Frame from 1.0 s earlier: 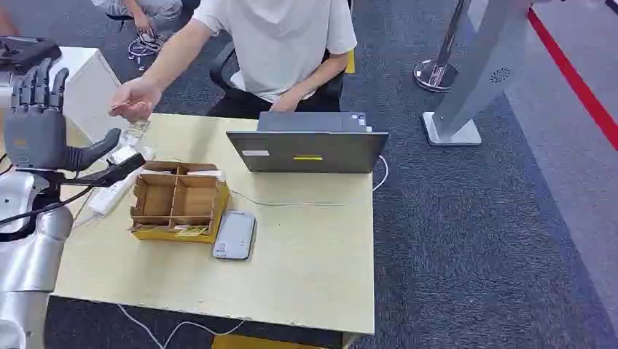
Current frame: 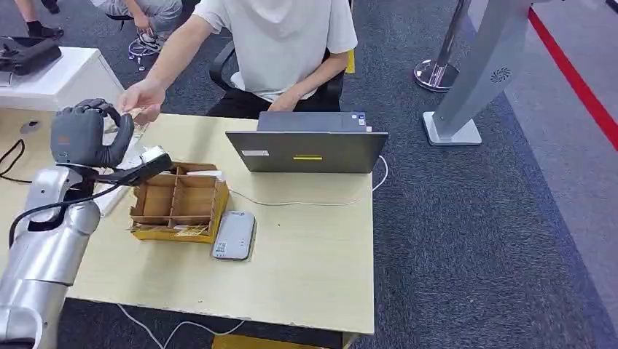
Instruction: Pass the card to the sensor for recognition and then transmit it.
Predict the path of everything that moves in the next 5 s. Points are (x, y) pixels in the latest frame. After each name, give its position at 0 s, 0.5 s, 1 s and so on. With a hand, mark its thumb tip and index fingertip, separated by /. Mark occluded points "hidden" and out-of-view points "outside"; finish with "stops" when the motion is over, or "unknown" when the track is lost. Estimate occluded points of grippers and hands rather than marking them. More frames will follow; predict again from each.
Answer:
small printed card: (133, 113) (133, 112) (149, 122) (159, 131) (158, 139) hidden hidden hidden (227, 191) (206, 159) (174, 124)
grey robot hand: (127, 117)/(119, 114) (166, 142)/(126, 87) (160, 148)/(128, 89) (158, 139)/(151, 122) (160, 142)/(155, 132) (184, 168)/(182, 157) (214, 199)/(214, 187) (232, 213)/(233, 200) (233, 200)/(233, 188) (210, 162)/(210, 152) (173, 128)/(172, 118)
human hand on the left: (127, 109)/(120, 112) (128, 108)/(124, 116) (145, 119)/(138, 124) (159, 127)/(153, 131) (243, 115)/(237, 121) (281, 111)/(278, 118) (303, 110)/(305, 119) (317, 109)/(322, 120) (318, 110)/(324, 120) (319, 110)/(324, 121) (223, 111)/(228, 123)

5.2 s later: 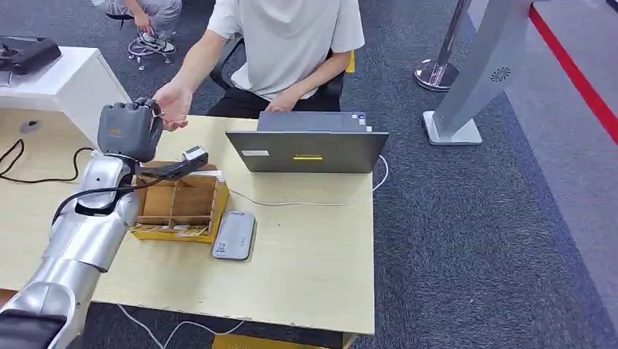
small printed card: (161, 116) (257, 105) (201, 139) stops
grey robot hand: (159, 120)/(157, 109) (167, 137)/(159, 83) (204, 184)/(202, 125) (205, 234)/(208, 177) (204, 271)/(209, 216) (192, 259)/(193, 205) (184, 248)/(181, 199) (192, 238)/(189, 210) (198, 229)/(196, 219) (199, 225)/(197, 216) (207, 213)/(205, 204)
human hand on the left: (158, 112)/(164, 124) (250, 106)/(254, 112) (315, 100)/(323, 114) (285, 109)/(288, 120) (267, 115)/(267, 125) (296, 112)/(300, 123) (319, 110)/(325, 121) stops

